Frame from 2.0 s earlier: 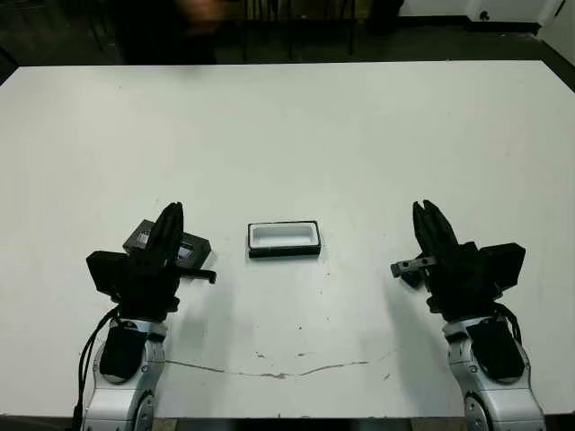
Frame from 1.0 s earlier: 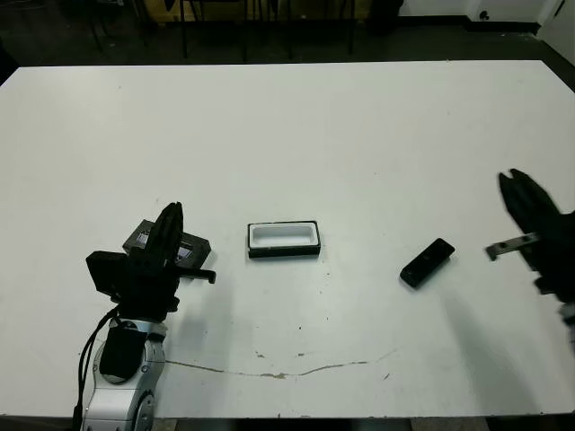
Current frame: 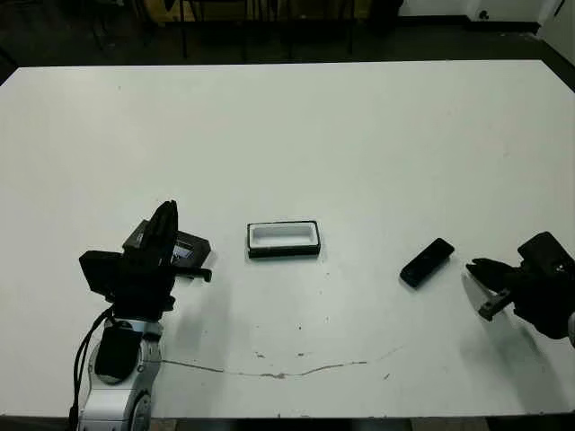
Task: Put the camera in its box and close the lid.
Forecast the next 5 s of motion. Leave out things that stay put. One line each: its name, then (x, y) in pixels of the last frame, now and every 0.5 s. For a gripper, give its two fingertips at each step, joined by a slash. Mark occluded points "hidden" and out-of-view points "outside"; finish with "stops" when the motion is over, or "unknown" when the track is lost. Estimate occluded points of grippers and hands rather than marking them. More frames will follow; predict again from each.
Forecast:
small black camera: (428, 263) (428, 263) (428, 263) (416, 257) (403, 253) (396, 254) stops
right gripper: (465, 266)/(473, 260) (466, 274)/(473, 268) (449, 261)/(456, 255) (431, 247)/(436, 242) (404, 233)/(411, 227) (392, 231)/(398, 225) (443, 185)/(451, 180) (401, 220)/(425, 209) (376, 235)/(429, 215) (368, 259)/(427, 236) (365, 270)/(424, 252)

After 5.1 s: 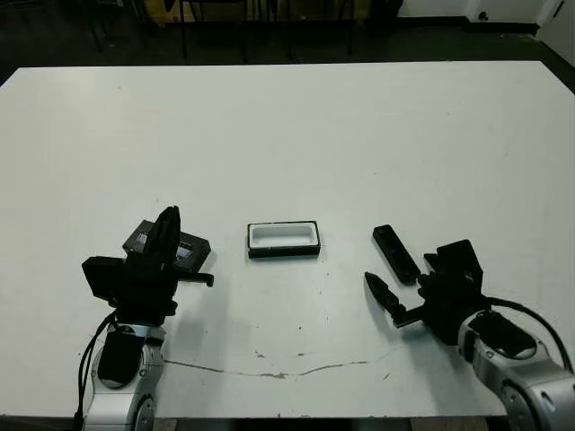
small black camera: (396, 254) (395, 255) (393, 256) (375, 206) (353, 144) (327, 172) (299, 223) (299, 224) (302, 231) (291, 232) (282, 233)
right gripper: (365, 272)/(423, 255) (373, 272)/(417, 260) (382, 273)/(410, 264) (370, 226)/(393, 212) (354, 167)/(373, 145) (335, 190)/(344, 166) (315, 233)/(313, 208) (315, 236)/(313, 211) (317, 242)/(315, 215) (305, 242)/(303, 217) (299, 243)/(295, 218)

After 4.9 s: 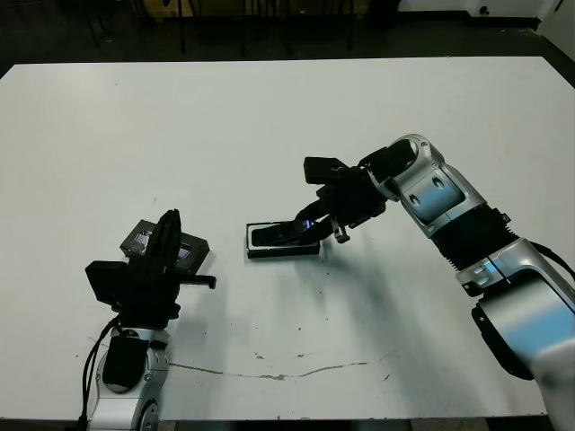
left gripper: (170, 210)/(177, 209) (168, 210)/(176, 210) (169, 211)/(177, 210) (168, 210)/(176, 209) (98, 188)/(108, 188) (58, 215)/(68, 218) (102, 244)/(110, 249) (136, 249)/(142, 254) (134, 256)/(139, 261) (129, 256)/(134, 261) (136, 250)/(140, 255)
right gripper: (296, 242)/(294, 218) (312, 248)/(299, 217) (333, 221)/(324, 163) (334, 181)/(364, 125) (384, 185)/(415, 158) (409, 184)/(420, 176) (414, 178)/(422, 172) (415, 175)/(423, 169) stops

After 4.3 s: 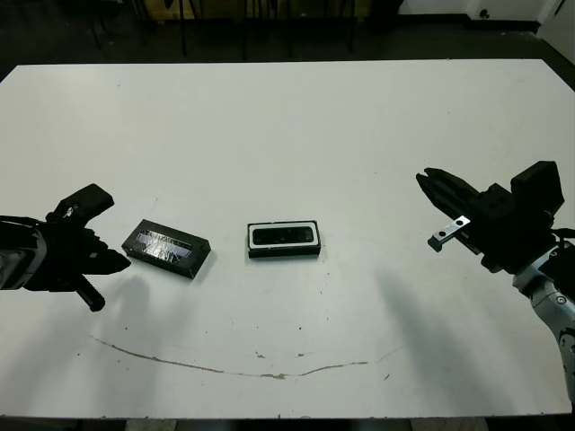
black box lid with label: (166, 249) (170, 247) (173, 245) (177, 242) (190, 237) (200, 236) (208, 239) (212, 243) stops
left gripper: (127, 259)/(131, 263) (133, 253)/(137, 257) (140, 247)/(144, 251) (146, 241)/(150, 245) (155, 217)/(159, 222) (174, 204)/(178, 209) (190, 203)/(194, 207) (197, 203)/(202, 206) (172, 165)/(176, 170) (155, 191)/(181, 199) (172, 242)/(232, 238)
right gripper: (416, 175)/(425, 169) (417, 174)/(426, 168) (418, 173)/(426, 167) (419, 172)/(427, 166) (418, 173)/(426, 167) (416, 175)/(424, 170) (416, 177)/(423, 171) (416, 178)/(423, 172) (415, 178)/(423, 171) (413, 181)/(421, 174) (405, 186)/(413, 180)

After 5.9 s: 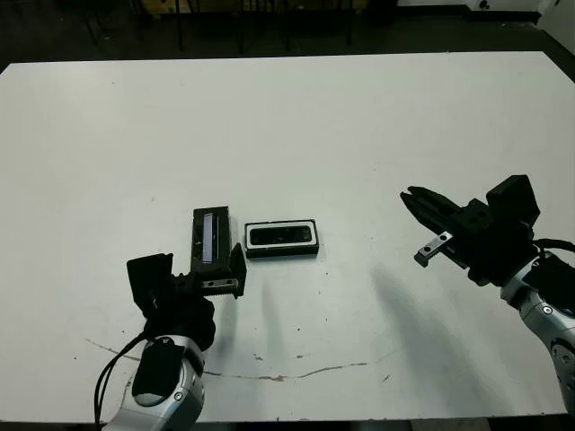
black box lid with label: (211, 243) (212, 244) (215, 242) (214, 243) (212, 244) (212, 244) (212, 244) (212, 244) (212, 244) (199, 241) (183, 185)
left gripper: (172, 253)/(239, 242) (185, 255)/(235, 247) (192, 254)/(236, 249) (190, 252)/(237, 247) (188, 251)/(234, 245) (189, 251)/(239, 246) (195, 253)/(243, 246) (195, 255)/(242, 249) (194, 256)/(241, 252) (177, 247)/(222, 242) (155, 189)/(202, 199)
right gripper: (400, 193)/(408, 188) (400, 194)/(408, 189) (400, 196)/(407, 190) (400, 197)/(407, 191) (400, 198)/(407, 191) (400, 198)/(407, 192) (398, 200)/(405, 194) stops

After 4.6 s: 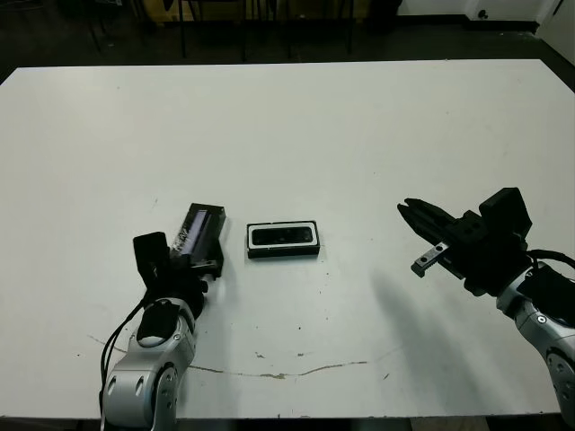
black box lid with label: (196, 241) (180, 171) (180, 124) (228, 171) (251, 205) (261, 227) (269, 239) (277, 233) (268, 207) (264, 202) (273, 216)
left gripper: (172, 245)/(217, 239) (151, 175)/(198, 189) (145, 123)/(189, 156) (199, 152)/(221, 193) (226, 192)/(248, 222) (237, 212)/(254, 243) (245, 222)/(258, 255) (253, 215)/(261, 251) (242, 193)/(255, 226) (239, 195)/(257, 221) (248, 210)/(266, 232)
right gripper: (397, 205)/(404, 199) (397, 204)/(404, 198) (399, 203)/(406, 197) (408, 199)/(416, 194) (411, 200)/(419, 196) (411, 200)/(419, 195) (411, 200)/(418, 195) (411, 200)/(418, 196) (410, 201)/(417, 196) (409, 203)/(416, 198) (408, 205)/(415, 200)

